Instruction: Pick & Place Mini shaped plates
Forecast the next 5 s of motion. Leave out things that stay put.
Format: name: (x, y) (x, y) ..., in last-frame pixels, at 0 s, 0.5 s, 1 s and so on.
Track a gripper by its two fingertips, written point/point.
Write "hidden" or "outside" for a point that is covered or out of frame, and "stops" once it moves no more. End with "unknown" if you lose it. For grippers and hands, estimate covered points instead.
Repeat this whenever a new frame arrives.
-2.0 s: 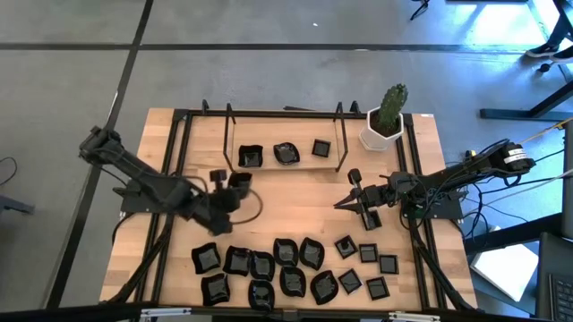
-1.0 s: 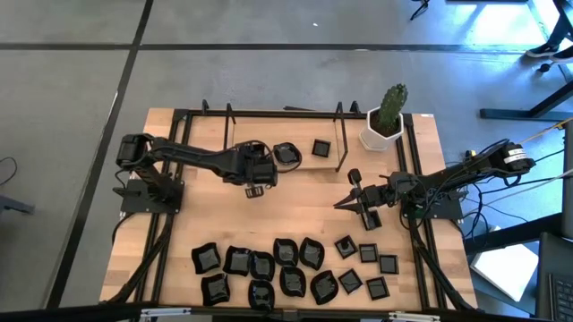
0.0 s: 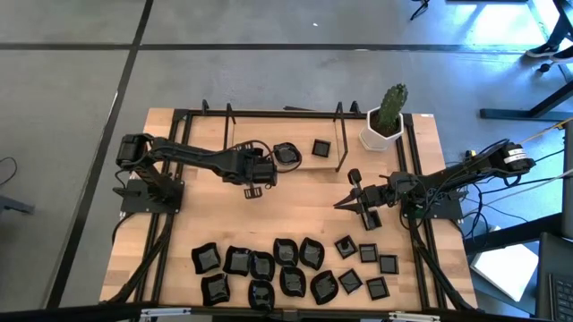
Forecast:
robot's left gripper: (254, 166)/(255, 170) (260, 174)/(260, 179) (250, 186)/(250, 186) (251, 176)/(251, 176) (251, 173)/(251, 173) (251, 172)/(251, 172) (253, 170)/(253, 170) (256, 183)/(256, 183) (253, 172)/(253, 172) (254, 181)/(254, 181) (256, 167)/(256, 167)

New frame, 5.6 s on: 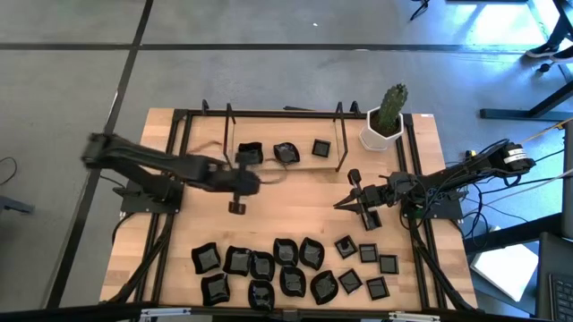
black leaf-shaped plate: (312, 253) (312, 253) (312, 253) (312, 253) (312, 253) (312, 253) (314, 253) (315, 253) (314, 252) (306, 229) (293, 183)
robot's left gripper: (258, 183)/(258, 183) (246, 173)/(246, 173) (244, 174)/(244, 174) stops
robot's right gripper: (334, 208)/(333, 206) (334, 208)/(333, 206) (329, 212)/(328, 211) (318, 240)/(318, 239) (315, 242)/(316, 234) (313, 247)/(316, 231) (313, 249)/(316, 234) (313, 248)/(316, 235) (314, 242)/(314, 241) (301, 232)/(301, 231) (293, 171)/(293, 171)

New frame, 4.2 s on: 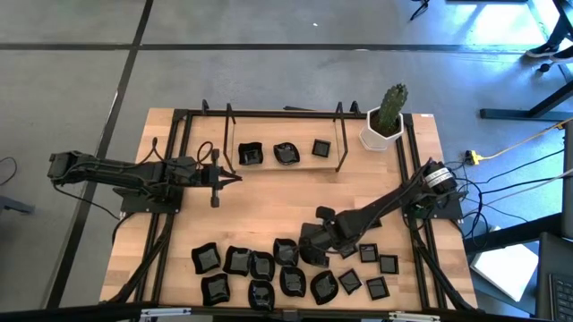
black leaf-shaped plate: (313, 252) (301, 213) (287, 160) (286, 151) stops
robot's right gripper: (311, 241)/(311, 240) (299, 207)/(299, 207) (289, 150)/(289, 150) (290, 144)/(290, 144) (285, 135)/(285, 135) (285, 138)/(285, 134) (284, 133)/(285, 127) (305, 164)/(305, 164) (351, 182)/(351, 182) (371, 219)/(371, 219) (371, 235)/(372, 224)

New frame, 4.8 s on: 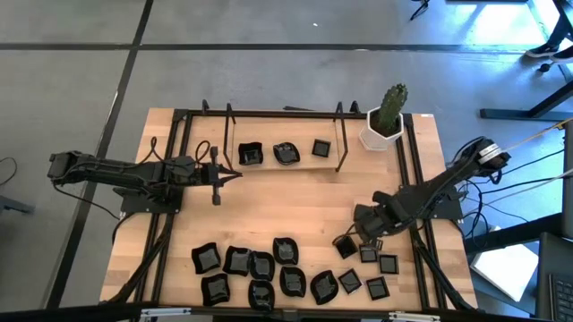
small black square plate: (371, 220) (371, 220) (371, 220) (371, 220) (370, 219) (358, 216) (334, 182) hidden hidden hidden hidden
robot's right gripper: (367, 230)/(369, 223) (370, 236)/(371, 225) (371, 233)/(371, 225) (371, 233)/(371, 224) (371, 228)/(371, 228) (358, 226)/(358, 226) (330, 191)/(330, 191) (317, 153)/(317, 153) stops

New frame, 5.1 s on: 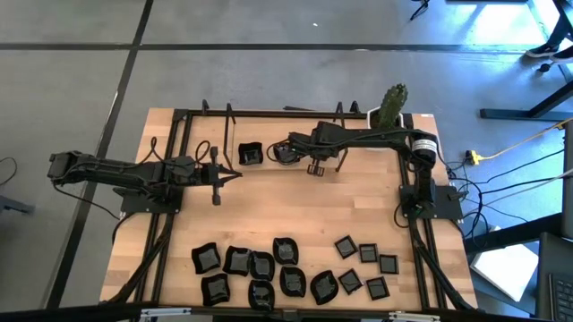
robot's left gripper: (242, 174)/(242, 175) (242, 175)/(242, 175) (242, 175)/(242, 175) (242, 175)/(242, 175) (242, 175)/(242, 175) (242, 170)/(242, 171) (242, 175)/(242, 175) (242, 173)/(242, 173) (239, 174)/(239, 174) (228, 174)/(228, 175) (227, 177)/(227, 178)
robot's right gripper: (319, 150)/(319, 149) (318, 152)/(319, 152) (318, 155)/(320, 149) (302, 152)/(303, 144) (305, 190)/(305, 189) (327, 199)/(327, 198) (327, 200)/(327, 200) (339, 197)/(339, 197) (355, 189)/(355, 189) (360, 189)/(360, 189) (359, 189)/(359, 189)

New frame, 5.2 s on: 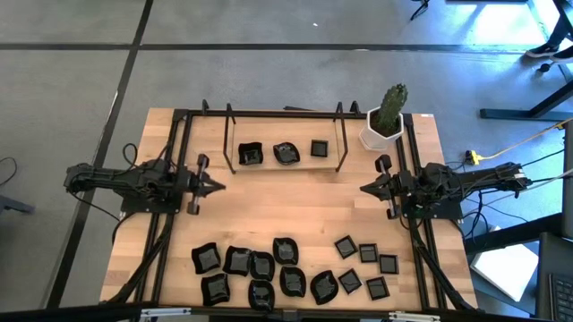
black wavy square plate: (237, 260) (237, 260) (237, 260) (237, 260) (237, 260) (237, 260) (237, 260) (238, 260) (239, 259) (241, 250) (244, 217)
robot's left gripper: (226, 187)/(226, 187) (218, 191)/(218, 191) (239, 204)/(239, 204) (247, 234)/(247, 234) (249, 264)/(249, 267) (243, 272)/(241, 281) (238, 269)/(237, 279) (239, 268)/(237, 278) (239, 270)/(239, 273) (232, 267)/(232, 267) (258, 214)/(258, 214)

